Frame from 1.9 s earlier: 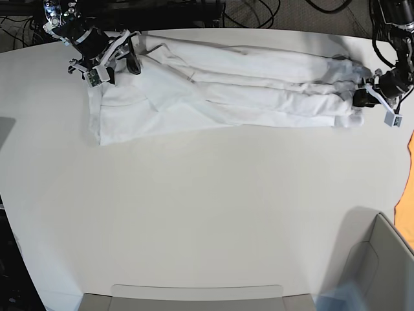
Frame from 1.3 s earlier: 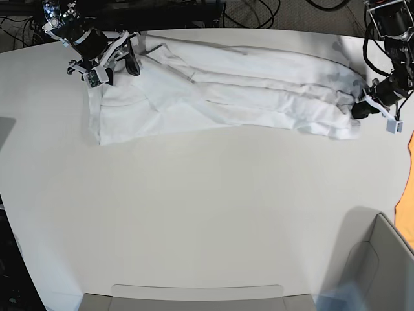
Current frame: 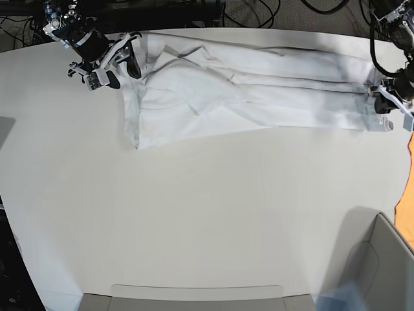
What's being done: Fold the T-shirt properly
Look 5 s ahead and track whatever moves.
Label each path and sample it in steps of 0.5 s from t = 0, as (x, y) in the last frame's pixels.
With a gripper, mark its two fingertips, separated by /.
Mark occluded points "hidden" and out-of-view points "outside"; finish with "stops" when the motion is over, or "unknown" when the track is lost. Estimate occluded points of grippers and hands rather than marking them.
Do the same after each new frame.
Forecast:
white T-shirt: (244, 89) (230, 89) (228, 89) (225, 89) (222, 89) (221, 89) (221, 89) (221, 89) (219, 90) (208, 97) (197, 104)
robot's left gripper: (373, 103)/(371, 103) (318, 94)/(316, 93) (286, 92)/(284, 92) (281, 101)/(280, 101) (262, 100)/(257, 98) (274, 103)/(266, 101) (275, 102)/(267, 101) (275, 102)/(267, 101) (273, 101)/(268, 100) (273, 101)/(268, 100) (273, 96)/(269, 95)
robot's right gripper: (131, 79)/(113, 86) (134, 80)/(116, 87) (134, 79)/(116, 86) (134, 79)/(116, 86) (134, 79)/(116, 86) (136, 93)/(117, 99) (111, 108)/(100, 105) (140, 94)/(131, 89) (162, 97)/(151, 94) (169, 104)/(156, 101) (119, 119)/(116, 119)

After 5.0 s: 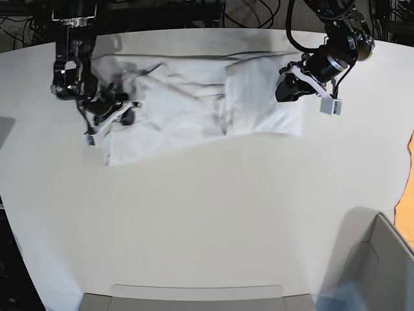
white T-shirt: (197, 104) (149, 126) (181, 125) (204, 125) (216, 126) (210, 127) (200, 138) (197, 142) (208, 131) (212, 127) (212, 125)
robot's left gripper: (273, 96)/(269, 95) (274, 92)/(270, 92) (297, 91)/(292, 91) (295, 87)/(291, 87) (283, 71)/(279, 71) (249, 75)/(245, 75) (226, 111)/(223, 111) (268, 96)/(265, 97) (317, 81)/(314, 82) (316, 81)/(313, 82) (311, 81)/(308, 82)
robot's right gripper: (119, 119)/(116, 119) (89, 163)/(85, 164) (176, 151)/(173, 153) (220, 139)/(217, 142) (230, 122)/(227, 125) (212, 145)/(209, 147) (183, 166)/(180, 168) (214, 144)/(210, 147) (239, 113)/(229, 126) (262, 133)/(248, 151) (233, 111)/(229, 117)

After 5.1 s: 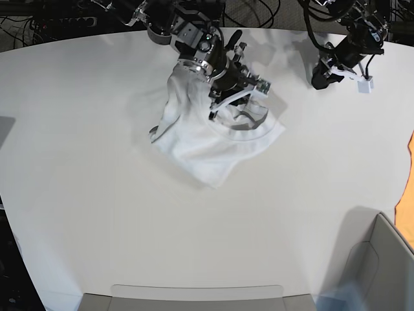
white T-shirt: (212, 125) (212, 125) (212, 125) (212, 125) (212, 125) (223, 133) (235, 141) (235, 141) (239, 143) (251, 149) (262, 153)
robot's left gripper: (311, 81)/(309, 82) (310, 78)/(308, 80) (308, 79)/(305, 80) (262, 112)/(262, 112) (201, 80)/(200, 80) (244, 91)/(244, 90) (307, 152)/(306, 152) (231, 101)/(231, 100) (258, 119)/(257, 119) (315, 163)/(314, 163) (242, 146)/(242, 146)
robot's right gripper: (246, 96)/(242, 103) (266, 147)/(262, 154) (289, 164)/(283, 171) (149, 180)/(149, 181) (108, 163)/(107, 163) (113, 156)/(113, 156) (119, 145)/(119, 145) (151, 196)/(150, 196) (187, 163)/(187, 163) (163, 145)/(163, 145) (121, 134)/(121, 134)

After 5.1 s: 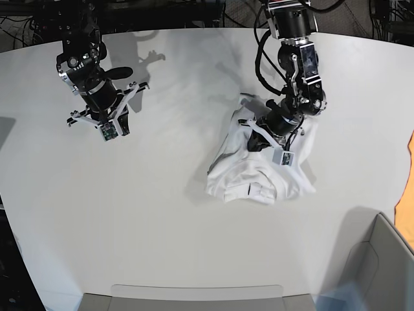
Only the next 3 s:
white T-shirt: (263, 153) (327, 164) (334, 162) stops
robot's left gripper: (240, 145)/(239, 145) (307, 160)/(307, 160) (326, 161)/(326, 161) (346, 64)/(345, 64) outside outside outside
robot's right gripper: (119, 133)/(119, 133) (114, 130)/(114, 130) (118, 114)/(118, 115) (115, 8)/(115, 8) outside outside outside

